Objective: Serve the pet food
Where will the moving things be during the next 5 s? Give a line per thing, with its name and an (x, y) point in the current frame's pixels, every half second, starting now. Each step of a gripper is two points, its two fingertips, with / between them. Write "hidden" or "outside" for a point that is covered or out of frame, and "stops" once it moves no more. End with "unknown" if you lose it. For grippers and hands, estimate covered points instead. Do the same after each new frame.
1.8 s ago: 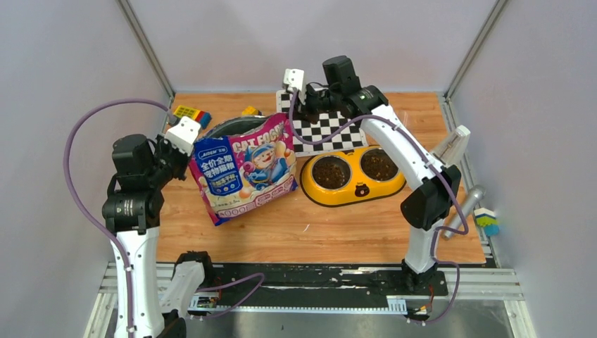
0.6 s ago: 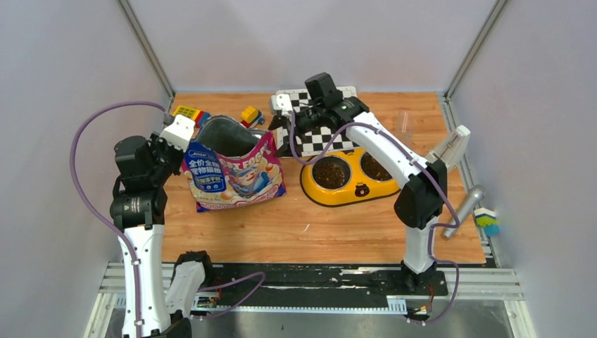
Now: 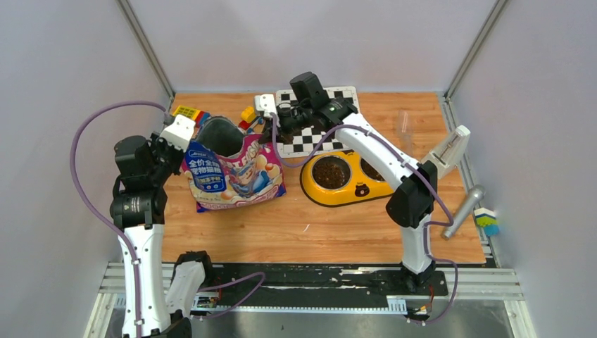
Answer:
pink and blue cat food bag: (231, 166) (231, 164) (247, 160) stops
robot's left gripper: (177, 144)/(177, 144) (154, 123)/(154, 123) (146, 107)/(165, 114) (209, 118)/(222, 138) (194, 114)/(207, 133) (203, 137)/(210, 155) (206, 141)/(209, 150) (206, 145)/(206, 145) (205, 137)/(210, 150) (220, 140)/(221, 145) (219, 139)/(221, 144)
robot's right gripper: (259, 142)/(259, 141) (270, 130)/(270, 129) (282, 131)/(282, 130) (285, 130)/(285, 129) (286, 131)/(286, 130) (286, 131)/(286, 130) (286, 131)/(286, 130) (287, 130)/(287, 129) (291, 131)/(291, 130) stops

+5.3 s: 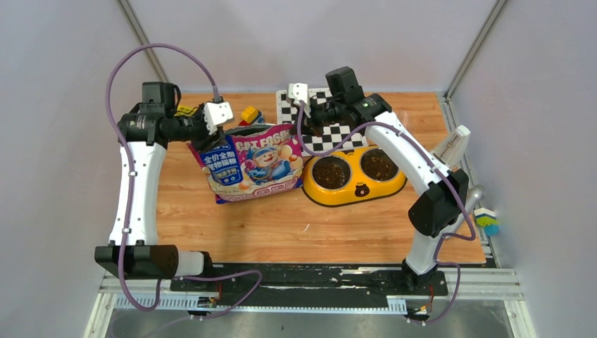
robot's left gripper: (223, 129)/(227, 143) (233, 138)/(233, 138) (228, 127)/(235, 149) (241, 133)/(244, 146) (242, 140)/(242, 141) (251, 123)/(254, 142) (256, 132)/(257, 138) (262, 112)/(266, 132) (275, 123)/(277, 133) (275, 127)/(275, 127) (276, 127)/(276, 127)
robot's right gripper: (292, 131)/(292, 130) (292, 131)/(292, 130) (292, 131)/(292, 130) (292, 131)/(292, 130) (292, 130)/(292, 130) (292, 131)/(292, 130) (293, 131)/(293, 130) (293, 131)/(293, 130) (293, 131)/(293, 130) (293, 124)/(294, 110) (288, 123)/(287, 108)

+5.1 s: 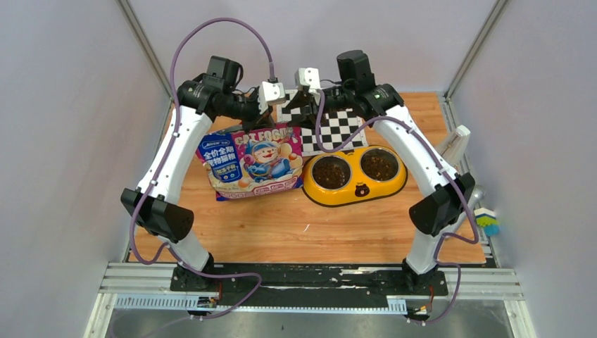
robot's left gripper: (276, 127)/(276, 127) (276, 127)/(276, 127) (276, 128)/(276, 128) (275, 129)/(275, 130) (267, 123)/(269, 137) (260, 133)/(260, 133) (259, 133)/(259, 133) (260, 134)/(260, 134) (260, 135)/(260, 135) (250, 132)/(252, 137) (246, 133)/(248, 143)
robot's right gripper: (287, 124)/(286, 109) (283, 130)/(281, 119) (279, 127)/(279, 126) (279, 127)/(279, 126) (279, 127)/(279, 126) (279, 127)/(279, 126) (278, 135)/(276, 119) (261, 141)/(258, 124) (259, 130)/(259, 129) stops

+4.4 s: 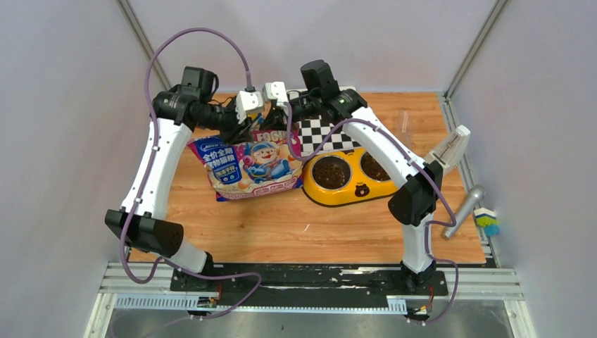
robot's left gripper: (253, 132)/(255, 141) (245, 129)/(248, 142) (247, 137)/(247, 137) (247, 136)/(247, 136) (243, 134)/(243, 134) (221, 136)/(222, 138) (215, 134)/(218, 143) (228, 134)/(230, 140) (231, 135)/(231, 135) (248, 132)/(251, 140) (249, 134)/(249, 134)

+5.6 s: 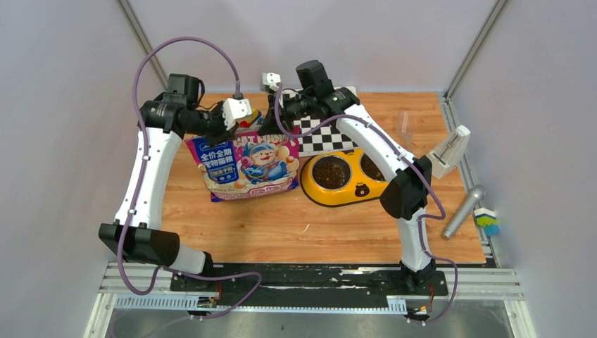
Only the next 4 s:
robot's left gripper: (236, 136)/(236, 138) (231, 137)/(231, 139) (221, 139)/(222, 142) (210, 139)/(211, 143) (192, 121)/(205, 147) (184, 109)/(209, 132) (174, 125)/(205, 138) (160, 166)/(193, 170) (161, 172)/(193, 174)
robot's right gripper: (260, 132)/(260, 131) (259, 132)/(259, 131) (260, 131)/(260, 130) (260, 131)/(260, 130) (266, 131)/(265, 105) (305, 120)/(320, 88) (367, 137)/(400, 115) (422, 160)/(463, 157) (412, 165)/(449, 163)

